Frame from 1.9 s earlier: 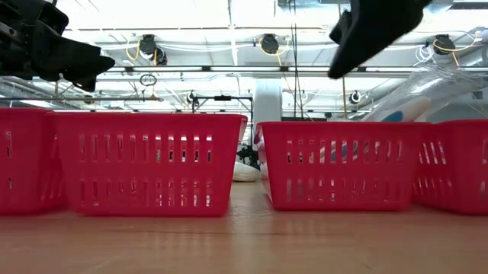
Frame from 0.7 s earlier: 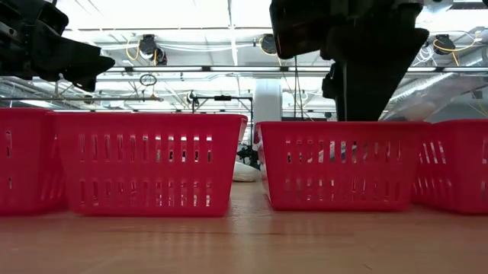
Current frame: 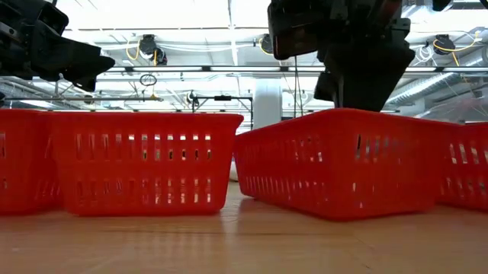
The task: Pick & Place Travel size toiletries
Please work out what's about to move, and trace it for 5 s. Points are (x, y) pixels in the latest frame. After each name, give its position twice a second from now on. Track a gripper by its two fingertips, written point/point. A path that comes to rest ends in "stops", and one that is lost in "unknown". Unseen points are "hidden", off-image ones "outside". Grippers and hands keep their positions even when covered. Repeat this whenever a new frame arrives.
plastic-wrapped toothbrush: (408, 135) (358, 47) hidden hidden hidden hidden hidden hidden hidden hidden hidden
robot's right gripper: (351, 147)/(351, 147) (352, 48)/(352, 48) (435, 87)/(435, 87) (444, 141)/(441, 146) (437, 58)/(431, 76) outside outside outside (470, 96)/(470, 96) (385, 41)/(385, 41) (350, 43)/(350, 43)

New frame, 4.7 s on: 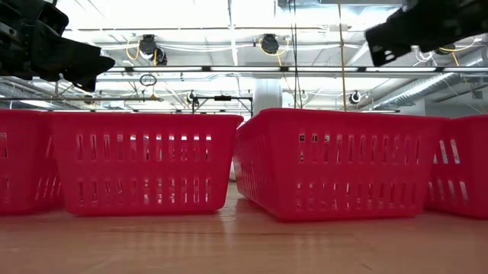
robot's left gripper: (114, 60)/(100, 51) (114, 59)/(100, 50) (119, 56)/(109, 46) (131, 76)/(128, 72) (136, 84)/(136, 82) (136, 86)/(137, 82) (136, 87)/(137, 82) (136, 87)/(137, 82) (136, 87)/(137, 82) (136, 87)/(137, 82) (138, 72)/(139, 64)
robot's right gripper: (368, 35)/(368, 35) (345, 56)/(345, 56) (350, 78)/(350, 78) (355, 85)/(355, 85) (316, 99)/(317, 101) (304, 166)/(305, 166) (311, 171)/(311, 171) (310, 170)/(311, 171) (309, 176)/(310, 177) (311, 183)/(311, 183) (272, 99)/(272, 99)

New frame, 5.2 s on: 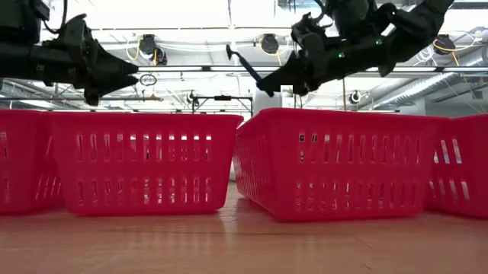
blue disposable razor: (249, 70) (288, 21) (312, 88) (336, 154) (351, 194) stops
robot's left gripper: (141, 80)/(140, 69) (146, 92)/(148, 85) (147, 95)/(150, 87) (147, 95)/(150, 87) (147, 96)/(150, 88) (146, 104)/(148, 97) (144, 108)/(147, 102) stops
robot's right gripper: (260, 86)/(260, 86) (297, 43)/(294, 46) (332, 87)/(329, 90) (334, 82)/(318, 100) (284, 58)/(275, 76) (272, 109)/(275, 111) (254, 145)/(256, 145) (271, 153)/(274, 152) (261, 153)/(263, 153) (266, 170)/(267, 168) (269, 173)/(269, 173)

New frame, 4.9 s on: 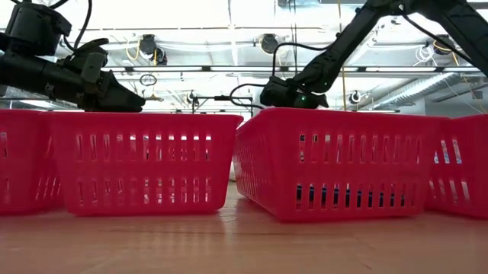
blue disposable razor: hidden hidden hidden hidden (256, 88) (282, 75) (323, 92) (334, 195) stops
robot's left gripper: (145, 107)/(147, 101) (145, 108)/(147, 102) (144, 110)/(146, 104) (144, 110)/(146, 105) (144, 112)/(146, 106) (142, 115)/(145, 110) (142, 116)/(145, 109) (139, 123)/(142, 117) stops
robot's right gripper: (270, 174)/(270, 173) (265, 170)/(266, 168) (263, 177)/(265, 175) (265, 169)/(265, 169) (271, 104)/(271, 105) (306, 80)/(306, 82) (319, 80)/(321, 95) (295, 60)/(298, 86) (277, 84)/(279, 91) (302, 150)/(299, 150) (309, 180)/(304, 177)

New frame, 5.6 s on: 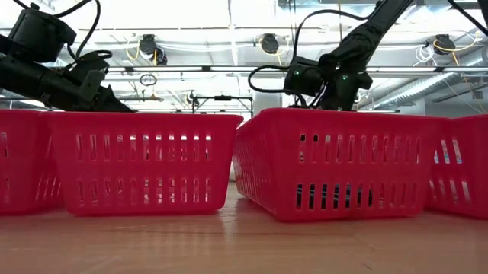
blue disposable razor: hidden hidden (277, 56) (301, 73) (318, 103) (331, 142) (343, 180) (348, 196) stops
robot's left gripper: (139, 121)/(142, 118) (139, 121)/(142, 117) (139, 121)/(142, 117) (135, 122)/(141, 116) (135, 123)/(141, 115) (135, 123)/(141, 115) (135, 123)/(141, 115) (135, 124)/(142, 116) (136, 122)/(141, 117) (139, 114)/(143, 111) (141, 108)/(145, 107)
robot's right gripper: (322, 186)/(321, 185) (300, 120)/(300, 120) (294, 70)/(293, 71) (315, 93)/(314, 96) (327, 97)/(327, 100) (328, 95)/(329, 105) (293, 61)/(295, 88) (254, 71)/(256, 82) (267, 124)/(271, 125) (278, 130)/(281, 131) (279, 155)/(282, 155)

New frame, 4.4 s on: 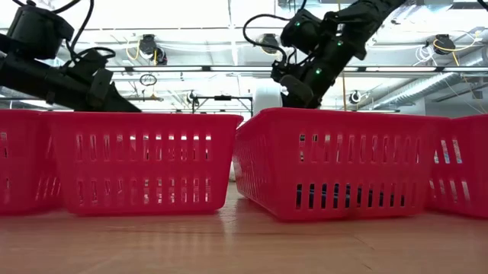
blue disposable razor: hidden hidden hidden hidden hidden hidden (258, 114) (256, 99) (270, 69) (288, 36) (298, 73)
robot's right gripper: (277, 130)/(281, 132) (282, 149)/(285, 149) (277, 168)/(280, 167) (281, 179)/(282, 178) (282, 181)/(282, 181) (276, 173)/(277, 173) (265, 126)/(266, 126) (264, 102)/(265, 103) (269, 79)/(270, 81) (295, 44)/(296, 48) (294, 80)/(295, 85)

